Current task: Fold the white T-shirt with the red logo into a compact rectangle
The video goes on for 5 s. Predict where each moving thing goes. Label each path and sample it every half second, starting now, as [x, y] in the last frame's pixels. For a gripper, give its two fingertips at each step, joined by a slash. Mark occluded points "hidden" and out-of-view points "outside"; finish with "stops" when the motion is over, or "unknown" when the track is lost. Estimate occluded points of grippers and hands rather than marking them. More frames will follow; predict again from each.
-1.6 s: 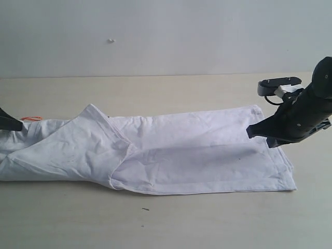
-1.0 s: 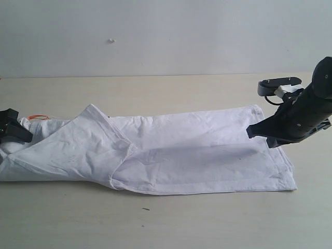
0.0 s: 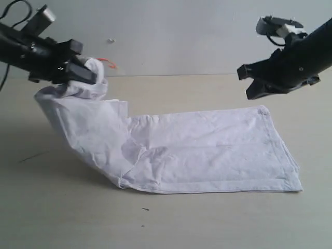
white T-shirt with red logo: [169, 142] [188, 148] [207, 154] [215, 156] [215, 156] [215, 156] [222, 145] [225, 146] stops
robot's left gripper: [97, 81]/[99, 80] [245, 106]/[254, 106] [199, 85]/[229, 87] [134, 64]/[156, 68] [104, 58]/[126, 60] [104, 58]/[126, 61] [104, 54]/[126, 56] [104, 48]/[125, 51] [117, 87]/[137, 92] [118, 92]/[137, 98] [118, 92]/[138, 97]
robot's right gripper: [247, 94]/[248, 94] [244, 40]/[263, 43] [258, 69]/[279, 70] [261, 146]/[285, 151] [256, 154]/[278, 159] [250, 153]/[253, 154] [259, 95]/[260, 95] [255, 103]/[272, 102] [262, 123]/[282, 125] [246, 132]/[265, 137] [251, 130]/[271, 134]

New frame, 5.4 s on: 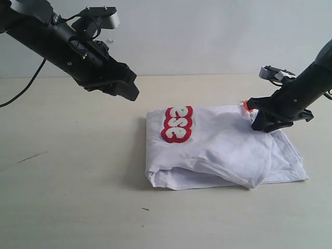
white T-shirt with red logo: [223, 147] [224, 141] [254, 133] [266, 131] [261, 134] [239, 136] [203, 147] [202, 147] [197, 147] [192, 147] [189, 147]
robot's left gripper: [118, 92]/[138, 97] [118, 91]/[138, 97] [118, 91]/[138, 96] [118, 91]/[138, 96] [120, 93]/[136, 97] [127, 94]/[128, 95] [128, 98]/[129, 99] [147, 174]/[147, 174] [115, 178]/[115, 178] [121, 120]/[122, 120] [122, 118]/[122, 118]
robot's right gripper: [251, 130]/[261, 132] [263, 98]/[264, 98] [290, 83]/[291, 82] [307, 100]/[328, 96] [269, 114]/[269, 114] [218, 133]/[218, 133] [199, 103]/[200, 103] [236, 120]/[245, 120] [235, 120]/[245, 120] [232, 144]/[251, 145] [238, 136]/[239, 136]

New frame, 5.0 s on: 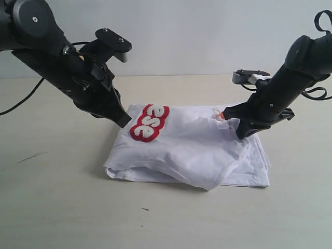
white T-shirt with red logo: [189, 147] [206, 131] [232, 131] [257, 131] [257, 131] [244, 137] [225, 151] [225, 151] [225, 151] [209, 156] [197, 165]
robot's left gripper: [122, 118]/[122, 118] [123, 116]/[123, 116] [123, 114]/[124, 114] [123, 114]/[124, 114] [124, 114]/[124, 115] [125, 115]/[125, 115] [133, 118]/[133, 118] [158, 147]/[158, 147] [190, 131]/[190, 131] [156, 164]/[156, 164] [143, 190]/[143, 190]
robot's right gripper: [238, 136]/[239, 136] [249, 79]/[250, 79] [288, 61]/[289, 61] [307, 90]/[324, 82] [264, 113]/[264, 113] [219, 140]/[219, 140] [204, 148]/[204, 148] [239, 123]/[239, 123] [238, 137]/[238, 137] [237, 130]/[237, 130] [237, 129]/[237, 129]

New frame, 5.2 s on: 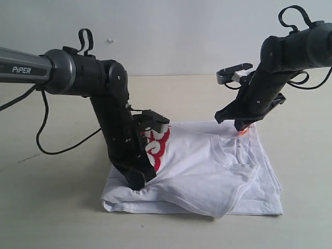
white T-shirt with red logo: [192, 169] [189, 170] [189, 170] [189, 170] [189, 170] [189, 170] [189, 170] [188, 171] [201, 169] [223, 166] [245, 163]
robot's left gripper: [139, 192]/[139, 192] [114, 152]/[114, 152] [92, 99]/[92, 100] [92, 97]/[92, 97] [92, 94]/[92, 94] [92, 92]/[93, 92] [92, 92]/[93, 92] [92, 92]/[93, 92] [92, 88]/[93, 88] stops
robot's right gripper: [237, 128]/[237, 128] [244, 118]/[262, 115] [236, 141]/[257, 141] [231, 146]/[250, 145] [227, 152]/[245, 150] [238, 135]/[255, 130] [227, 147]/[241, 142] [234, 152]/[235, 151] [232, 96]/[234, 94] [303, 108]/[306, 105] [293, 110]/[308, 103]

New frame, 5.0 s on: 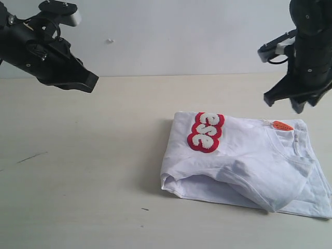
white T-shirt with red logo: [245, 163] [239, 163] [231, 163] [203, 167] [196, 168] [191, 168] [185, 168] [185, 168] [177, 168] [161, 166] [148, 168]
robot's left gripper: [92, 88]/[93, 88] [97, 90]/[97, 91] [114, 114]/[114, 114] [113, 114]/[113, 115] [110, 109]/[110, 109] [108, 104]/[109, 104] [114, 115]/[114, 116] [131, 191]/[131, 192] [114, 193]/[114, 193] [118, 152]/[119, 153] [107, 144]/[107, 145]
robot's right gripper: [293, 110]/[308, 103] [234, 142]/[234, 142] [210, 161]/[210, 161] [169, 155]/[170, 154] [197, 151]/[197, 151] [186, 188]/[186, 188] [181, 160]/[181, 160] [232, 146]/[232, 146] [226, 141]/[227, 141] [198, 142]/[198, 142] [183, 127]/[183, 127]

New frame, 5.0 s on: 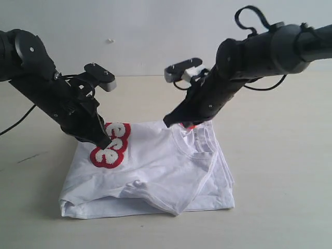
robot's left gripper: [107, 144]/[107, 145] [86, 74]/[86, 74] [23, 14]/[24, 14] outside outside outside outside outside outside outside outside
robot's right gripper: [183, 127]/[183, 127] [218, 72]/[218, 72] [284, 2]/[284, 2] outside outside outside outside outside outside stops

